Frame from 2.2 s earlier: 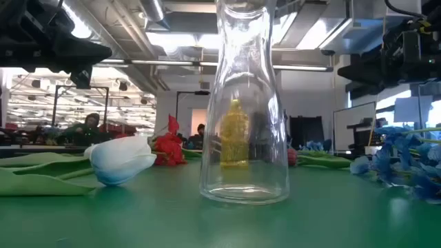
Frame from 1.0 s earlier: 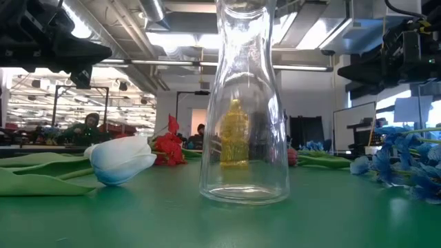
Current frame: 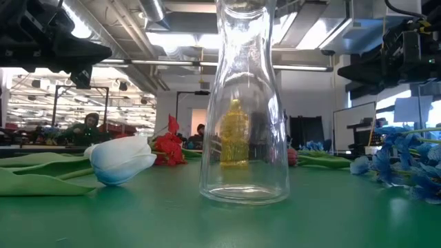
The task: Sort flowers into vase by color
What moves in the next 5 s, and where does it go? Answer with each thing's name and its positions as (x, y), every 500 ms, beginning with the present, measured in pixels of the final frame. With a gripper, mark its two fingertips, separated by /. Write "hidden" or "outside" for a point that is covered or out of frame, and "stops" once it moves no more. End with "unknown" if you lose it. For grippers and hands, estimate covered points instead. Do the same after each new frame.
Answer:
red tulip: (318, 159) (318, 159) (318, 159) (318, 159) (318, 159) (318, 159) (318, 159) (318, 159) (317, 159) (313, 159) (307, 159)
robot's right gripper: (339, 73)/(339, 73) (339, 73)/(339, 73) (339, 73)/(339, 73) (339, 73)/(339, 73) (339, 73)/(339, 73) (339, 66)/(338, 67) (345, 27)/(344, 28) (350, 90)/(350, 91) (348, 154)/(347, 157) (340, 162)/(340, 165) (328, 153)/(329, 157)

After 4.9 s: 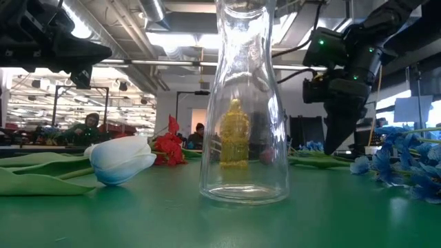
red tulip: (307, 158) (307, 159) (300, 147) (291, 128) hidden (234, 29) (223, 41) (216, 53) stops
robot's left gripper: (109, 52)/(108, 51) (109, 52)/(108, 51) (109, 52)/(108, 51) (109, 52)/(108, 51) (109, 52)/(109, 51) (109, 52)/(109, 51) (109, 52)/(109, 51) (109, 52)/(109, 51) (109, 52)/(109, 51) outside (140, 70)/(139, 67)
robot's right gripper: (326, 148)/(327, 153) (331, 167)/(332, 169) (322, 159)/(322, 159) (289, 72)/(289, 72) outside (236, 10)/(236, 10) (229, 26)/(229, 28) (234, 39)/(235, 51) (270, 19)/(268, 34) outside/(290, 15) (309, 6)/(304, 21)

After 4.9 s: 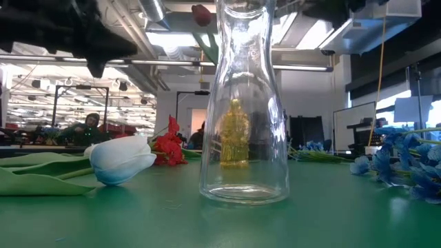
red flower bunch: (160, 145) (160, 145) (153, 147) (160, 147) (171, 147) (171, 147) (171, 147) (166, 146) hidden hidden hidden
robot's left gripper: (137, 53)/(137, 50) (124, 133)/(124, 131) (110, 155)/(108, 155) (120, 157)/(118, 160) (131, 135)/(131, 135) (112, 134)/(112, 135) (116, 157)/(116, 158) (116, 162)/(117, 162) (132, 121)/(133, 121) (164, 4)/(165, 3) outside
robot's right gripper: outside/(303, 15) (308, 16)/(304, 30) (311, 25)/(306, 37) (312, 50)/(307, 60) (312, 48)/(307, 58) (312, 49)/(307, 59) (315, 53)/(309, 62) (315, 53)/(309, 62) (315, 53)/(309, 62) (313, 50)/(307, 59) (312, 48)/(306, 58)

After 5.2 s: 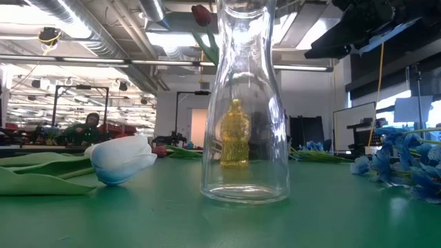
red flower bunch: hidden (234, 24) (233, 38) (231, 42) (230, 46) (227, 50) stops
robot's left gripper: outside (230, 11)/(230, 10) (237, 36)/(238, 36) (235, 51)/(242, 47) (220, 46)/(236, 38) (178, 31)/(189, 13) (148, 45)/(156, 32) (138, 86)/(143, 69) (143, 77)/(145, 57) stops
robot's right gripper: (311, 47)/(306, 56) (310, 45)/(305, 55) (310, 45)/(305, 55) (310, 45)/(305, 55) (311, 46)/(305, 55) (322, 89)/(328, 93) (328, 143)/(341, 142) (324, 157)/(337, 157) (332, 166)/(335, 166) (322, 116)/(322, 116) outside

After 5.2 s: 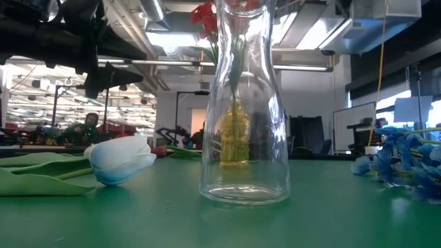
blue flower bunch: hidden hidden hidden hidden (252, 55) (254, 86) stops
blue flower bunch: (407, 163) (407, 163) (407, 163) (407, 163) (407, 163) (407, 163) (407, 163) (407, 163) (407, 163) (404, 164) (376, 122)
robot's right gripper: outside outside outside outside outside outside outside/(368, 31) outside outside outside outside

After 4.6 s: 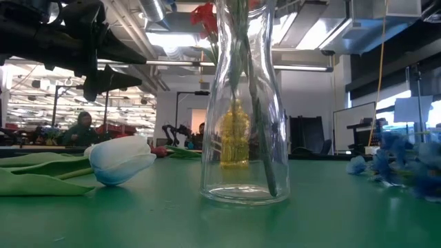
blue flower bunch: (403, 164) (369, 112) (382, 24) hidden hidden (248, 7) (251, 24) (249, 59) (245, 75) stops
robot's left gripper: (142, 80)/(146, 61) (142, 80)/(146, 61) (142, 80)/(146, 60) (142, 80)/(146, 60) (142, 80)/(146, 60) (142, 80)/(146, 61) (142, 80)/(146, 61) (142, 80)/(146, 61) (146, 74)/(149, 54) (121, 89)/(134, 85) (95, 126)/(110, 129)
robot's right gripper: outside outside outside/(345, 1) outside outside outside outside outside outside (360, 28)/(343, 52) (352, 47)/(342, 62)

